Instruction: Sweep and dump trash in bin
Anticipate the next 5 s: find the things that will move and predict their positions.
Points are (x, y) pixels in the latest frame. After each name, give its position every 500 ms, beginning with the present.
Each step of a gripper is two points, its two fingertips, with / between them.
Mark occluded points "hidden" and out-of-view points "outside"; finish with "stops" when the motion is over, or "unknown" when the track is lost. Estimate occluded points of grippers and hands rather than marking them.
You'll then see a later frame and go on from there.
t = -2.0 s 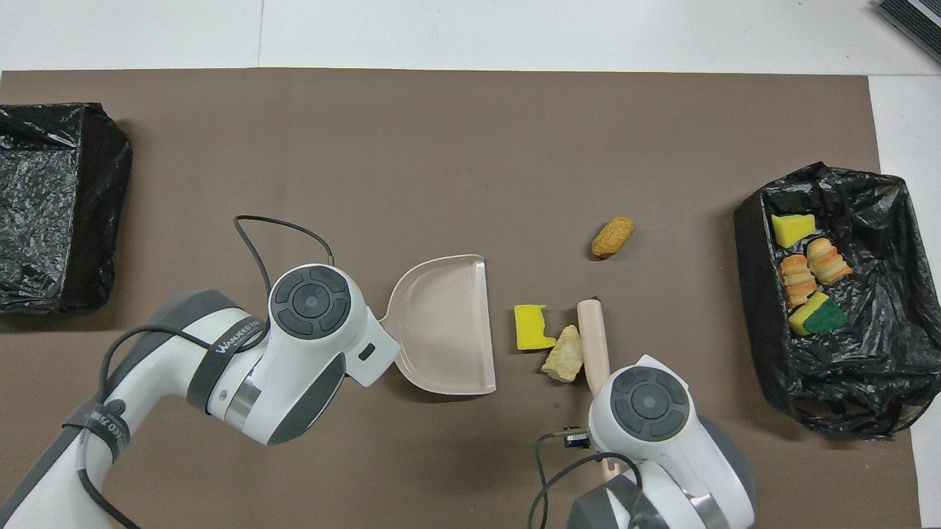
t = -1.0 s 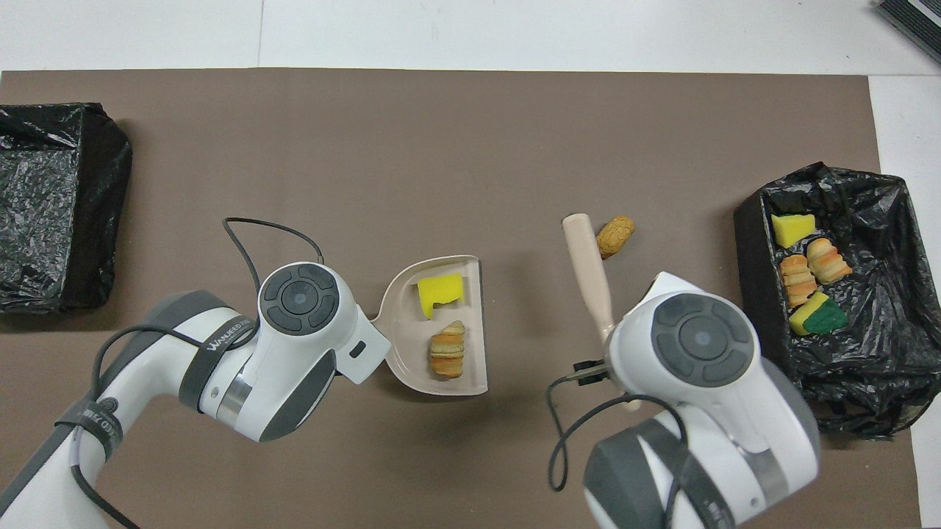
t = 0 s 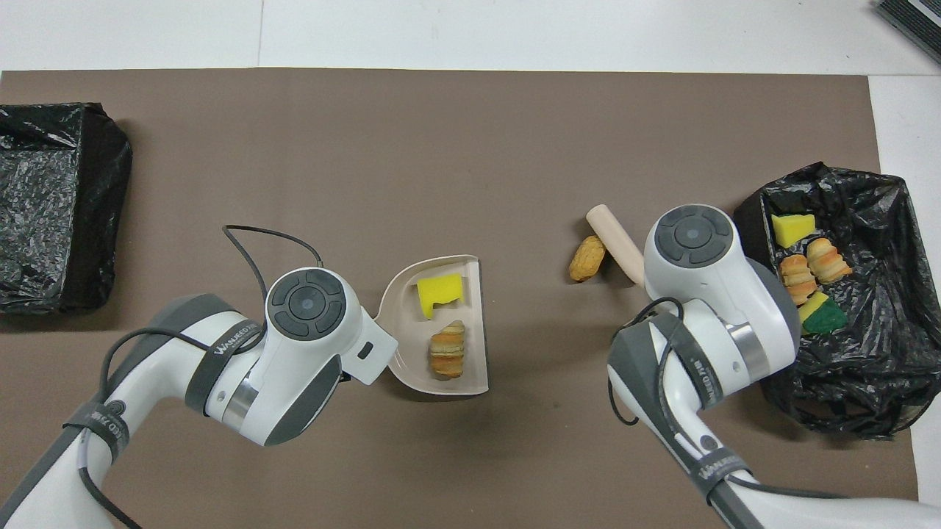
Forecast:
beige dustpan: (421, 329) (421, 329) (421, 330) (421, 331) (418, 329) (404, 323) (305, 285) (107, 217) (0, 216) (0, 233) (0, 238)
beige hand brush: (651, 279) (634, 292) (538, 324) (478, 329) (496, 325) (612, 320) (612, 352) (478, 424) (466, 444) stops
yellow sponge piece: (440, 294) (440, 294) (436, 294) (428, 295) (411, 299) (397, 290) (297, 253) (110, 188) hidden hidden hidden
striped toy croissant: (447, 350) (447, 350) (451, 349) (447, 349) (438, 352) (422, 347) (328, 313) (138, 250) (9, 250) hidden hidden
brown oval nugget: (587, 259) (574, 270) (504, 298) (461, 305) (442, 306) (430, 299) (333, 260) (133, 187) (0, 179) hidden hidden
robot's left gripper: (342, 352)/(337, 315) (352, 351)/(348, 324) (352, 347)/(350, 329) (353, 347)/(351, 329) (345, 342)/(345, 324) (290, 306)/(290, 287) (173, 270)/(171, 249) outside outside outside outside
robot's right gripper: (670, 317)/(656, 326) (575, 366)/(560, 371) (507, 377)/(491, 378) (479, 381)/(463, 382) (619, 386)/(599, 387) (718, 380)/(698, 383) (619, 439)/(600, 442) (482, 482)/(464, 483) (476, 500)/(459, 501) (469, 500)/(452, 501) (477, 495)/(443, 496)

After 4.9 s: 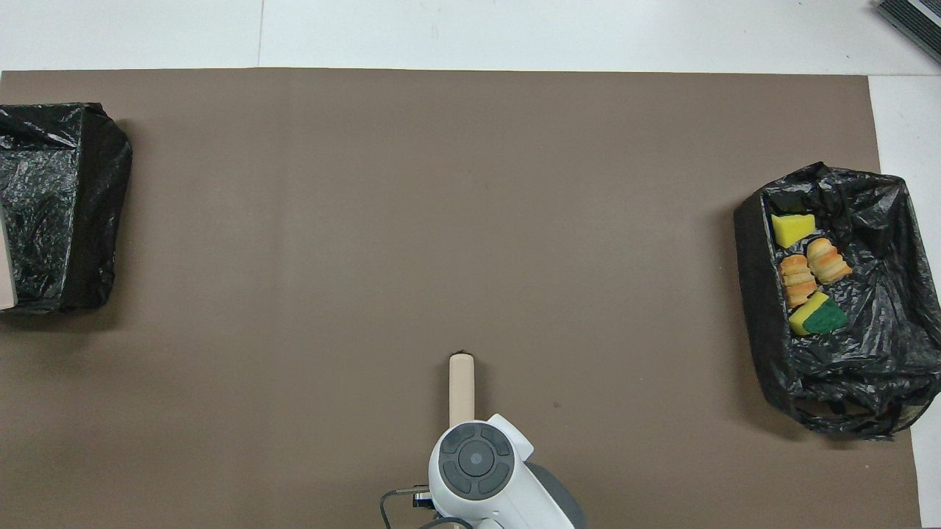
beige dustpan: (0, 238) hidden hidden hidden hidden (82, 209) (268, 254) (375, 269) (404, 245) (427, 233) (441, 219)
brown oval nugget: hidden hidden (19, 222) (36, 238) (49, 250) hidden hidden (49, 250) stops
robot's left gripper: outside outside outside outside outside (24, 211)/(29, 189) (224, 286)/(221, 267) (330, 300)/(318, 285) (398, 296)/(380, 290) (434, 293)/(416, 291) (448, 280)/(430, 279)
robot's right gripper: (473, 499)/(448, 500) (505, 422)/(445, 427) (592, 317)/(531, 315) (708, 272)/(644, 268) (834, 267)/(754, 262) outside/(850, 268) outside/(873, 273) outside/(862, 268) outside/(855, 267) (935, 267)/(850, 271) (933, 269)/(849, 273)

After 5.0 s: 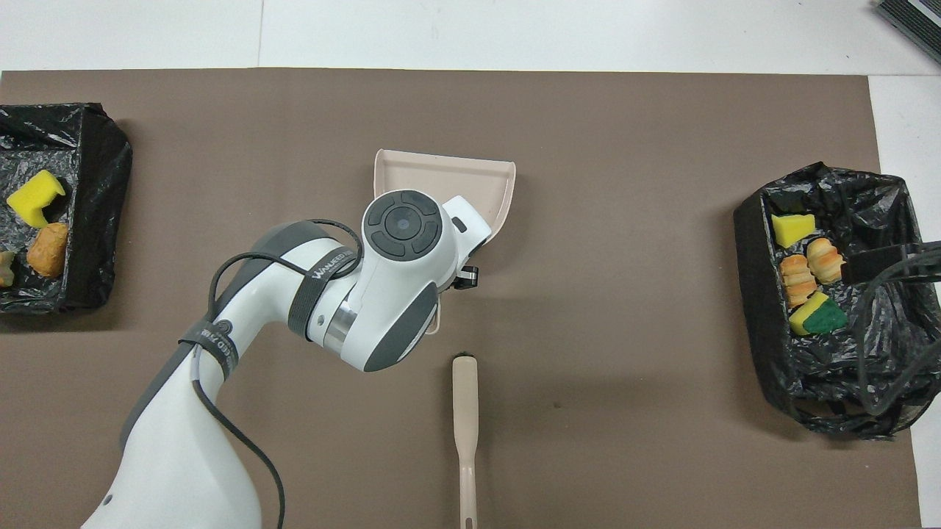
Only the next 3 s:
robot's left gripper: (447, 280)/(430, 279) (465, 288)/(433, 289) (431, 263)/(374, 264) (250, 238)/(185, 227) (127, 234)/(48, 214) (94, 256)/(13, 231) (85, 256)/(3, 232)

